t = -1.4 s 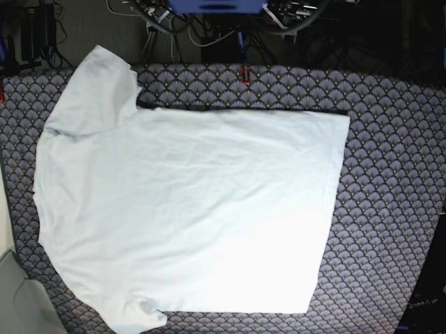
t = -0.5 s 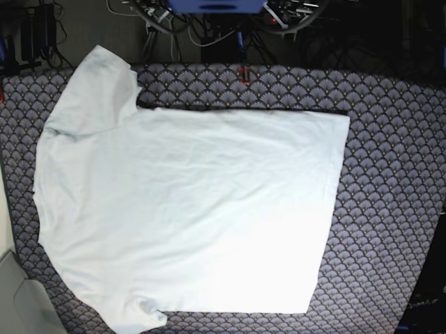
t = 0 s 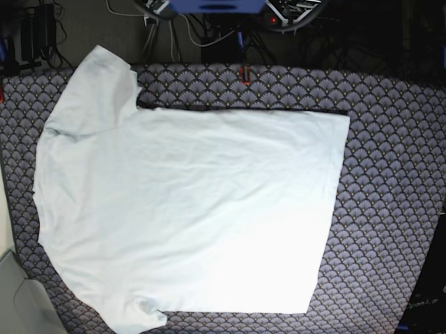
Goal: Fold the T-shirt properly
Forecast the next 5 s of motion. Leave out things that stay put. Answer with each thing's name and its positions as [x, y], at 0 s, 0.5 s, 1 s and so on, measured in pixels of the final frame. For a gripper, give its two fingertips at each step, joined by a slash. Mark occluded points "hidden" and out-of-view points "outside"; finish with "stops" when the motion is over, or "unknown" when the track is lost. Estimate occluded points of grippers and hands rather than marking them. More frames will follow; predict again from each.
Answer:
robot's left gripper: [282, 4]/[281, 3] [283, 0]/[283, 0] [292, 8]/[292, 8] [292, 33]/[291, 33] [313, 68]/[313, 68] [320, 84]/[308, 82] [338, 92]/[326, 91] [338, 92]/[326, 91] [338, 93]/[327, 92] [341, 95]/[330, 94] [359, 117]/[341, 118]
robot's right gripper: outside outside outside [137, 14]/[136, 14] [100, 60]/[99, 60] [107, 75]/[90, 76] [92, 77]/[75, 77] [81, 79]/[65, 78] [85, 82]/[69, 81] [81, 81]/[79, 81] [81, 82]/[79, 82]

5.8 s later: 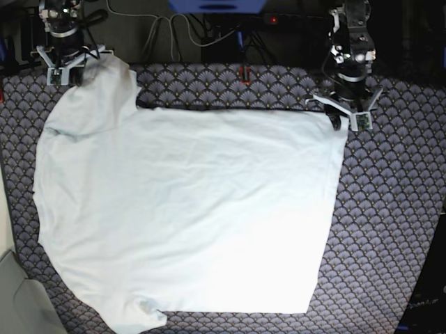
white T-shirt: [181, 201] [181, 201] [181, 202] [181, 202] [178, 213] [177, 222] [177, 229] [178, 237] stops
robot's left gripper: [351, 125]/[334, 127] [344, 122]/[329, 124] [335, 123]/[333, 124] [333, 124]/[331, 124] [341, 153]/[339, 154] [344, 200]/[342, 200] [346, 220]/[344, 220] [344, 216]/[342, 217] [331, 216]/[329, 217] stops
robot's right gripper: [80, 82]/[79, 82] [81, 82]/[79, 82] [80, 83]/[78, 83] [71, 107]/[70, 107] [68, 137]/[67, 137] [58, 189]/[57, 189] [54, 227]/[53, 227] [58, 243]/[57, 243] [76, 215]/[62, 216] [79, 208]/[61, 211] [73, 203]/[71, 203]

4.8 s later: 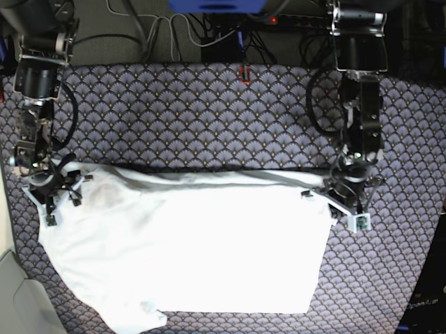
white T-shirt: [178, 237] [178, 237] [178, 239] [178, 242] [178, 243] [179, 245] [179, 247] stops
robot's left gripper: [331, 216]/[329, 216] [330, 208]/[329, 209] [333, 226]/[331, 226] [334, 238]/[332, 239] [333, 243]/[331, 244] [335, 251]/[333, 251] [333, 254]/[331, 254] [329, 258]/[327, 258] [319, 256]/[317, 257] [320, 268]/[318, 269] [328, 263]/[312, 265]
robot's right gripper: [80, 201]/[63, 204] [72, 212]/[71, 212] [66, 248]/[65, 248] [76, 274]/[75, 274] [79, 263]/[78, 263] [86, 274]/[84, 275] [81, 285]/[79, 286] [84, 286]/[83, 286] [86, 283]/[85, 284] [91, 284]/[90, 284] [89, 277]/[70, 281]

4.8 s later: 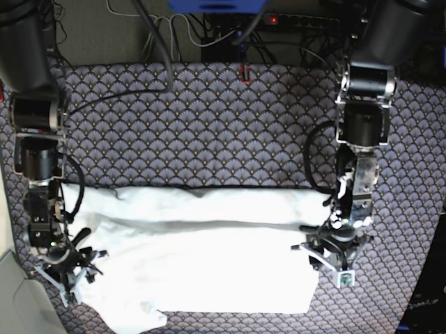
white T-shirt: [179, 249] [179, 249] [179, 249] [179, 249] [179, 249] [179, 249] [179, 249] [179, 249] [179, 248] [179, 248] [180, 240]
robot's left gripper: [328, 266]/[313, 268] [336, 222]/[321, 224] [332, 213]/[317, 215] [333, 213]/[318, 215] [342, 220]/[310, 224] [336, 210]/[305, 215] [329, 207]/[306, 211] [318, 209]/[314, 210] [318, 209]/[314, 210] [318, 208]/[314, 208] [320, 199]/[317, 200]
robot's right gripper: [92, 278]/[77, 282] [67, 246]/[48, 249] [91, 226]/[90, 226] [87, 225]/[84, 225] [85, 216]/[73, 219] [79, 217]/[67, 220] [54, 227]/[42, 228] [52, 201]/[40, 202] [53, 193]/[41, 194] [50, 184]/[48, 185] [44, 176]/[42, 177]

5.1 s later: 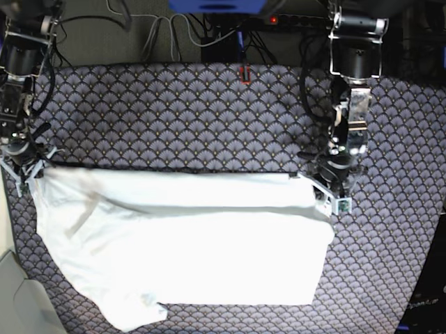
white T-shirt: [180, 238] [178, 219] [185, 184] [190, 168] stops
robot's left gripper: [320, 196]/[317, 196] [326, 184]/[323, 184] [341, 138]/[337, 138] [353, 117]/[349, 117] [363, 120]/[345, 120] [368, 125]/[345, 125] [330, 121]/[329, 121] [326, 132]/[326, 132] [317, 145]/[317, 145] [324, 154]/[324, 154] [355, 114]/[355, 114]
robot's right gripper: [42, 174]/[40, 175] [40, 150]/[38, 150] [42, 116]/[40, 117] [44, 103]/[42, 103] [52, 98]/[38, 103] [54, 107]/[33, 115] [74, 118]/[73, 118] [103, 112]/[102, 113] [123, 122]/[122, 122] [123, 190]/[122, 190] [119, 167]/[118, 168]

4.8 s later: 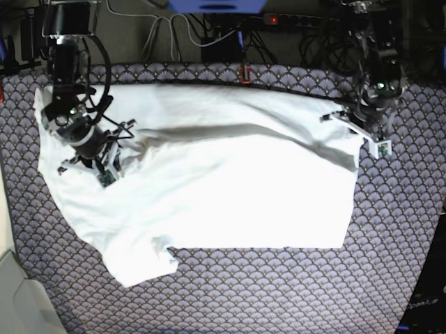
robot's left gripper: [350, 129]/[350, 129] [357, 103]/[357, 103] [362, 99]/[362, 99] [360, 98]/[359, 98] [360, 98]/[360, 98] [360, 97]/[360, 97] [359, 97]/[359, 97] [359, 97]/[359, 97] [359, 96]/[359, 97] [360, 96]/[360, 96] [372, 129]/[365, 130]
robot's right gripper: [118, 169]/[117, 170] [120, 153]/[119, 154] [181, 114]/[180, 115] [213, 117]/[212, 118] [221, 129]/[221, 130] [211, 191]/[210, 192] [254, 131]/[254, 133] [299, 130]/[298, 131] [301, 153]/[301, 154] [278, 209]/[277, 210] [192, 231]/[188, 233]

